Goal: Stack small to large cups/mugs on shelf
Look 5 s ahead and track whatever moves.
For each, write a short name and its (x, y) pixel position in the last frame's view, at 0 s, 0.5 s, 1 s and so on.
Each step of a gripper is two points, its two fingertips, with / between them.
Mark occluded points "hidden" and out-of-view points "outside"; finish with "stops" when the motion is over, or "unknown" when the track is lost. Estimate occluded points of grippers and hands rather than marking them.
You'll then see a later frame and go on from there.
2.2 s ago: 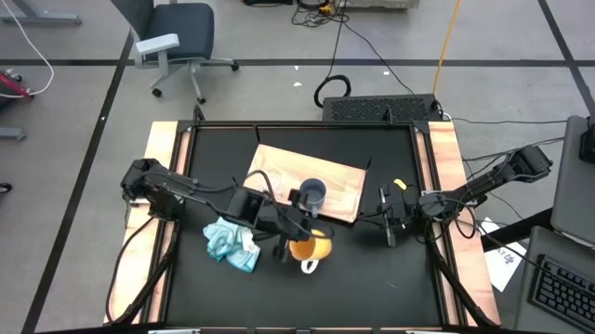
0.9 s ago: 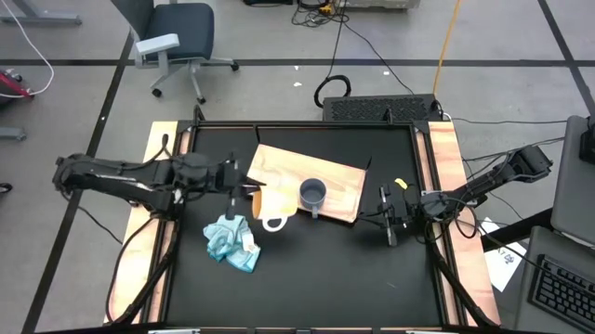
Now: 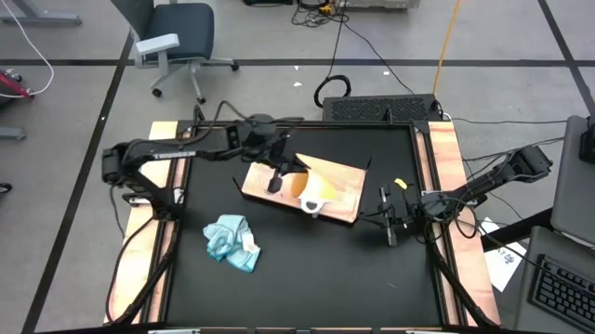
yellow mug with white handle: (314, 189) (322, 189) (329, 189) (334, 189) (331, 190) (328, 191) (328, 198) (327, 213) (319, 249) (319, 252) (320, 255)
gray mug: (312, 195) (312, 195) (312, 195) (311, 196) (303, 196) (296, 196) (296, 196) (296, 196) hidden hidden hidden
left gripper: (303, 173)/(308, 168) (314, 174)/(319, 169) (324, 175)/(330, 171) (332, 176)/(338, 172) (331, 178)/(336, 174) (329, 180)/(335, 177) (330, 189)/(336, 185) (330, 205)/(336, 201) (323, 241)/(329, 239) (323, 245)/(330, 243) (324, 249)/(330, 246)
right gripper: (357, 218)/(357, 215) (359, 214)/(359, 211) (362, 210)/(362, 207) stops

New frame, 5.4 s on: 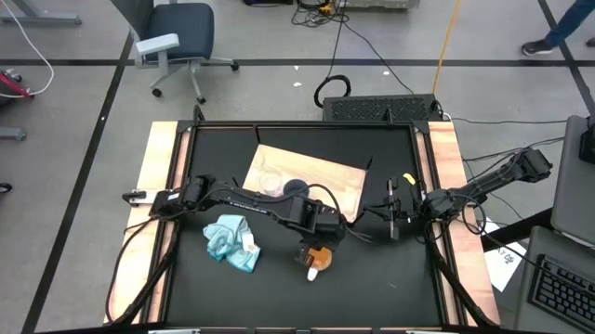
left gripper: (324, 251)/(331, 249) (321, 248)/(332, 246) (317, 245)/(332, 242) (313, 241)/(333, 239) (292, 230)/(304, 227) (270, 218)/(275, 215) (253, 212)/(254, 208) (244, 212)/(245, 209) stops
right gripper: (363, 209)/(363, 206) (363, 209)/(363, 206) (363, 209)/(363, 206) (363, 209)/(363, 206) (363, 209)/(363, 206) (363, 209)/(363, 207) (363, 211)/(363, 208) (362, 215)/(362, 212) (361, 217)/(361, 215) (350, 222)/(350, 219) (335, 227)/(335, 223)

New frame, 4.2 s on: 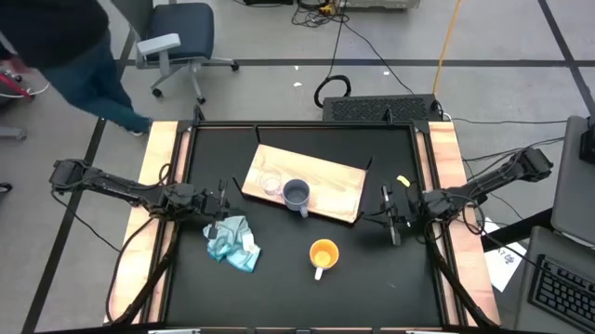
right gripper: (359, 218)/(359, 215) (345, 225)/(345, 222) (328, 228)/(328, 224) (327, 234)/(326, 228) (326, 240)/(325, 231) (328, 243)/(329, 232) (330, 245)/(332, 235) (330, 247)/(334, 238) (331, 247)/(334, 240) (330, 244)/(334, 239) (326, 236)/(330, 230)

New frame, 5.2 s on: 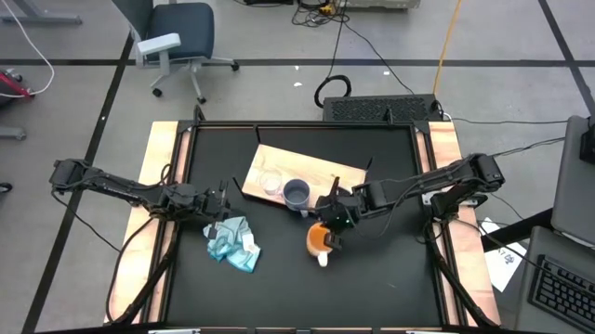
yellow mug with white handle: (321, 241) (327, 219) (332, 201) (331, 193) (334, 192) (339, 194) stops
right gripper: (324, 232)/(328, 226) (331, 211)/(335, 205) (336, 194)/(340, 188) (335, 186)/(339, 180) (338, 186)/(342, 180) (343, 188)/(347, 182) (342, 190)/(346, 185) (342, 190)/(346, 185) (342, 190)/(346, 185) (341, 191)/(347, 184) (339, 187)/(347, 179)

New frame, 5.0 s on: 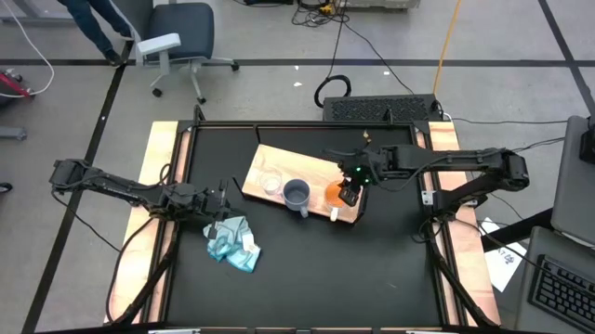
left gripper: (244, 214)/(244, 211) (244, 214)/(244, 211) (244, 214)/(244, 211) (244, 214)/(244, 211) (244, 214)/(245, 211) (247, 208)/(248, 205) (255, 202)/(256, 198) (260, 186)/(263, 182) (263, 172)/(269, 167) stops
right gripper: (339, 187)/(347, 179) (341, 192)/(345, 183) (344, 206)/(347, 199) (347, 232)/(350, 227) (356, 238)/(357, 234) (363, 234)/(364, 230) stops

